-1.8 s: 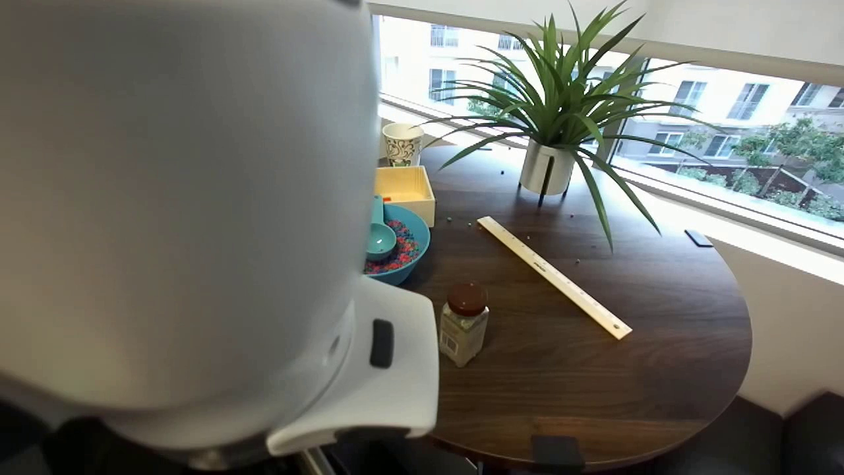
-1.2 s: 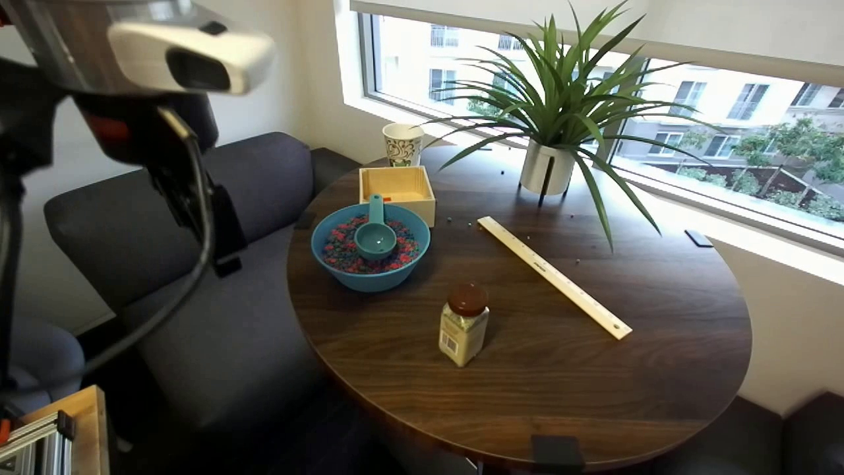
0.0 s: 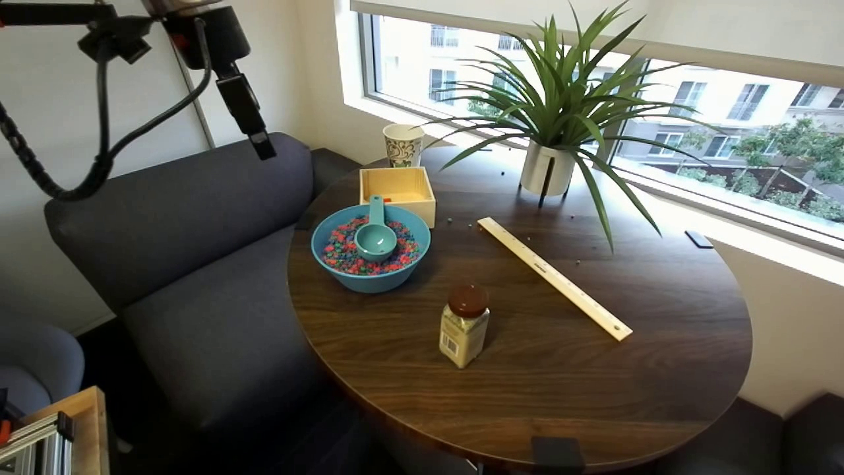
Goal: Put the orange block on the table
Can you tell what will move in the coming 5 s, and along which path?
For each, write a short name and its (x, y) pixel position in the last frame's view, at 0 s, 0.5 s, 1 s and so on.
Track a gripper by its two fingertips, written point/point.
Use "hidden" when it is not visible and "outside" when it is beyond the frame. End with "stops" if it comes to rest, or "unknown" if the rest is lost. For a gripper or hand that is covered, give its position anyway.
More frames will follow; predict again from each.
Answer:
gripper: (269, 158)/(260, 140) (333, 137)/(310, 117) (340, 140)/(318, 118) (357, 172)/(340, 146) (361, 175)/(351, 151) (363, 177)/(362, 152) (379, 183)/(377, 158) (399, 185)/(387, 162) (393, 197)/(385, 175) (377, 196)/(371, 175) (374, 206)/(369, 185)

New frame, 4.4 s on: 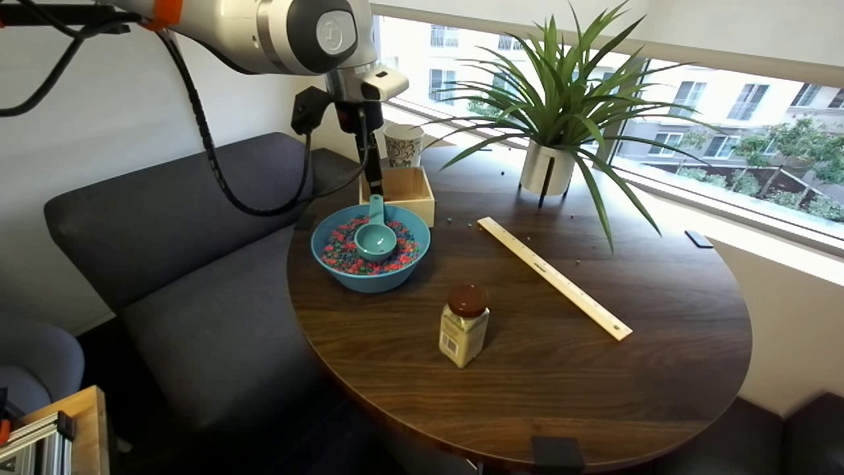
gripper: (379, 194)/(373, 173) (374, 205)/(370, 184) (371, 207)/(369, 185) (370, 208)/(370, 185) (374, 208)/(372, 186) (379, 204)/(379, 195) (390, 189)/(390, 189) (384, 187)/(385, 173) (371, 193)/(373, 167) (368, 193)/(366, 167) (378, 175)/(359, 151)

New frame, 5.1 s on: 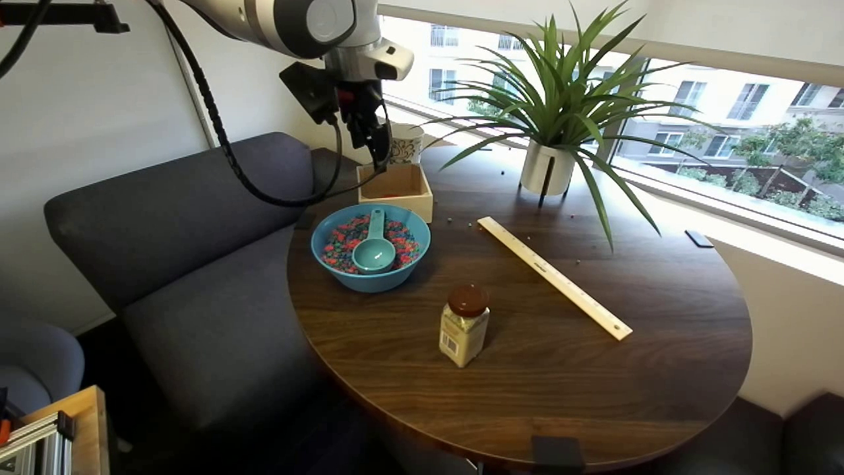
wooden box: (394, 194) (394, 194) (394, 194) (394, 194) (394, 194) (394, 194) (394, 194) (394, 194) (390, 194) (384, 194) (375, 194)
gripper: (380, 172)/(360, 149) (394, 170)/(363, 154) (392, 179)/(355, 165) (386, 194)/(344, 181) (379, 202)/(335, 189) (389, 171)/(345, 164) (409, 180)/(365, 173) (413, 189)/(369, 183) (407, 198)/(362, 194) (400, 205)/(357, 199) (395, 202)/(358, 197)

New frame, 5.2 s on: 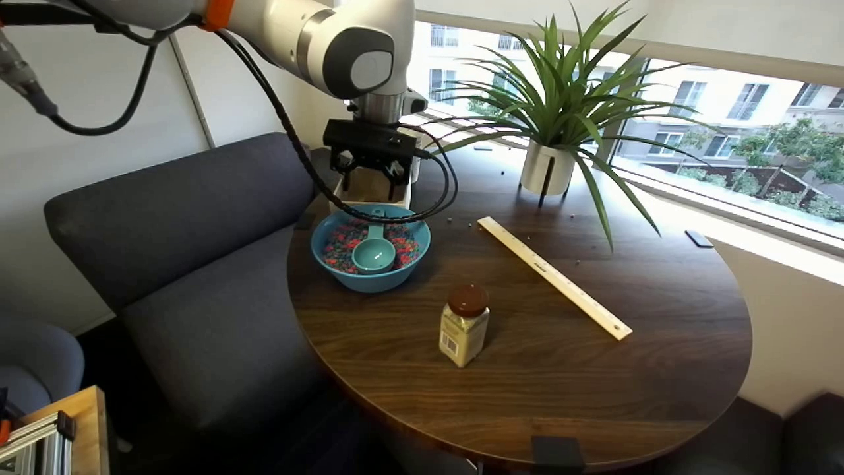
gripper: (389, 198)/(350, 190) (376, 182)/(335, 168) (384, 178)/(341, 169) (378, 186)/(334, 177) (376, 188)/(333, 180) (376, 187)/(333, 180) (378, 188)/(334, 178) (378, 199)/(335, 188) (373, 199)/(335, 191) (382, 203)/(368, 202) (378, 191)/(378, 191)

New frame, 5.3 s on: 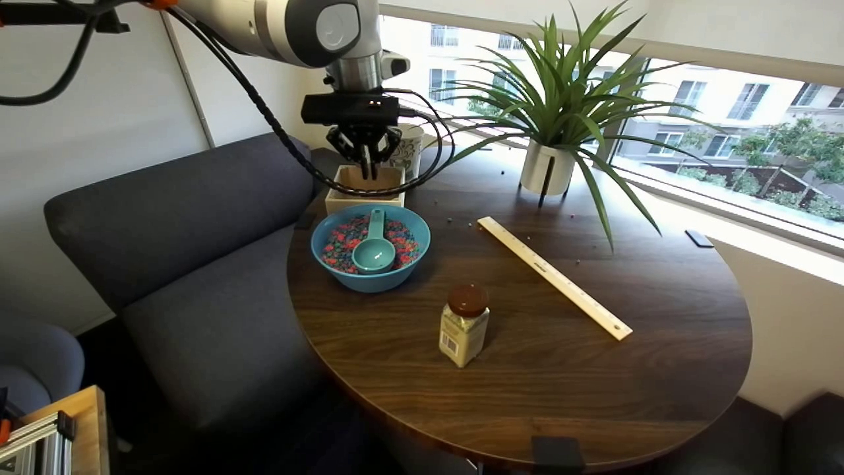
orange block: (361, 205) (361, 205) (361, 205) (361, 205) (361, 205) (361, 205) (361, 204) (363, 195) (377, 174) (411, 168) (447, 166)
gripper: (375, 178)/(368, 178) (395, 193)/(364, 191) (392, 196)/(353, 189) (383, 200)/(346, 190) (386, 200)/(355, 187) (384, 209)/(358, 193) (377, 217)/(362, 206) (371, 210)/(363, 203) (382, 171)/(373, 164) (439, 165)/(429, 159) (455, 174)/(445, 168)

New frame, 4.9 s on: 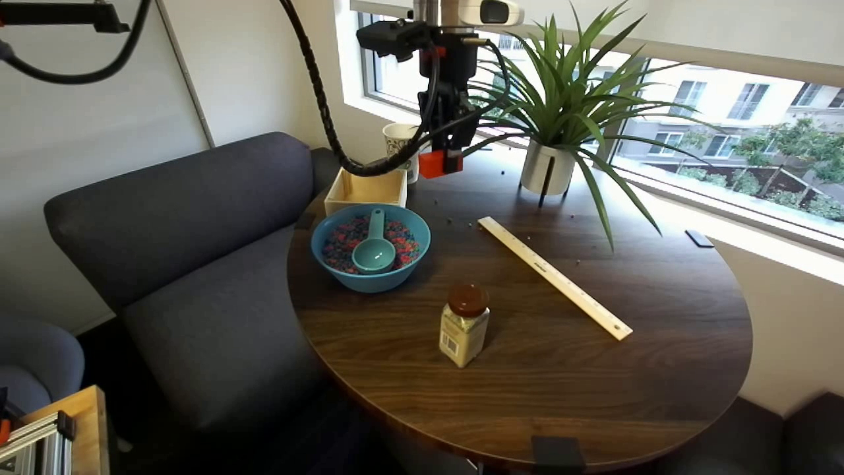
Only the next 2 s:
orange block: (440, 164) (479, 210) (491, 247) (487, 270) (484, 281)
gripper: (451, 173)/(441, 166) (498, 217)/(487, 208) (505, 257)/(494, 246) (496, 281)/(487, 268) (502, 284)/(482, 259)

